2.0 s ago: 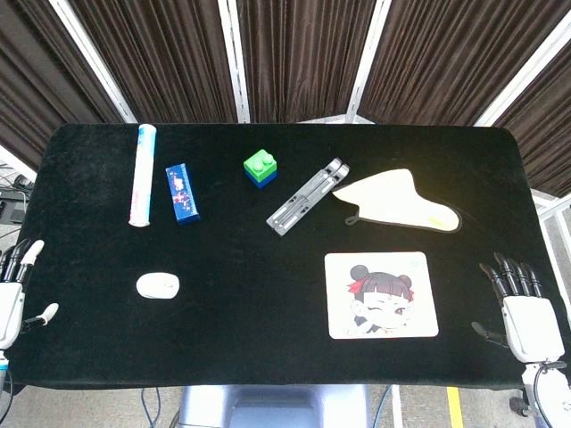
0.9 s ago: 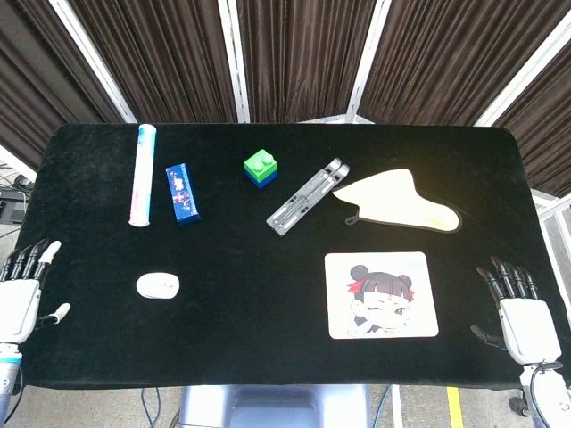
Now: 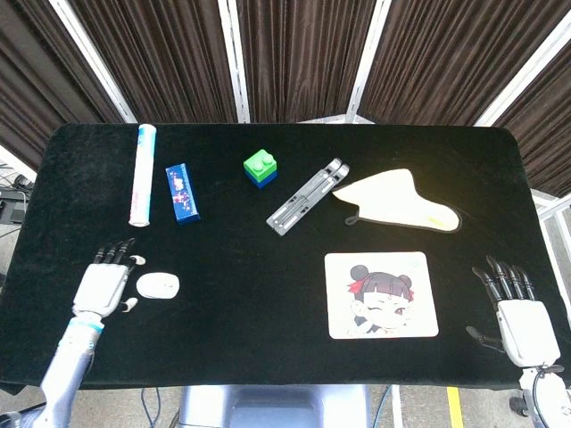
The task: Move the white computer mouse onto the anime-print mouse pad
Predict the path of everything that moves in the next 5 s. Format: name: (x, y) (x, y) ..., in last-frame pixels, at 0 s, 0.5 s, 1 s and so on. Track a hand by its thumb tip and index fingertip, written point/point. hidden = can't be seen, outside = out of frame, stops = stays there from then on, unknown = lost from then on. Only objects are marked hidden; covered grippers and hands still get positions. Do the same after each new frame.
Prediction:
white computer mouse: (158, 285) (158, 285) (158, 286) (171, 276) (199, 261) (254, 253) (289, 251) (301, 258) (302, 263) stops
left robot hand: (136, 300)/(144, 261) (153, 300)/(161, 267) (153, 300)/(160, 273) (166, 290)/(172, 262) (193, 274)/(201, 247) (247, 265)/(258, 238) (282, 264)/(293, 238) (295, 271)/(305, 244) (289, 271)/(305, 219) (243, 268)/(255, 213) (158, 279)/(163, 220)
right robot hand: (467, 327)/(473, 267) (467, 328)/(474, 267) (466, 328)/(473, 267) (467, 327)/(474, 267) (473, 325)/(483, 264) (483, 320)/(495, 260) (486, 317)/(499, 258) (484, 317)/(497, 258) (484, 318)/(496, 259) (481, 319)/(493, 259) (472, 319)/(482, 260)

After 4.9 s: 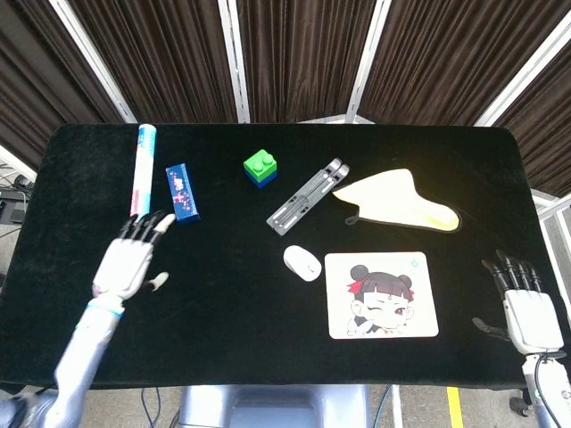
left robot hand: (167, 275)/(173, 216) (104, 309)/(101, 249) (97, 310)/(91, 250) (94, 303)/(85, 242) (86, 300)/(75, 237) (72, 303)/(59, 239) (70, 303)/(58, 238) (71, 303)/(59, 238) (73, 303)/(62, 239) stops
right robot hand: (473, 319)/(483, 260) (468, 319)/(477, 260) (443, 310)/(451, 251) (370, 291)/(368, 231) (319, 284)/(320, 229) (302, 284)/(306, 232) (300, 283)/(308, 235) (304, 278)/(314, 234) (315, 268)/(325, 227) (314, 267)/(319, 230) (309, 267)/(313, 238)

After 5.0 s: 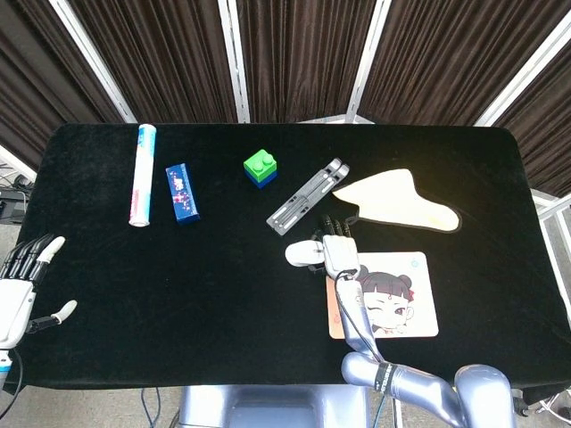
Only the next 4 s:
white computer mouse: (306, 253) (301, 255) (307, 254) (328, 258) (353, 273) (356, 279) (353, 281) (361, 279) (368, 277)
left robot hand: (76, 301)/(63, 237) (76, 301)/(63, 237) (76, 301)/(64, 237) (76, 302)/(65, 238) (79, 303)/(70, 239) (83, 303)/(75, 239) stops
right robot hand: (310, 267)/(313, 238) (305, 269)/(308, 240) (312, 267)/(314, 239) (333, 272)/(334, 243) (360, 286)/(356, 257) (364, 292)/(357, 263) (361, 293)/(352, 265) (371, 291)/(361, 262) (391, 292)/(368, 251)

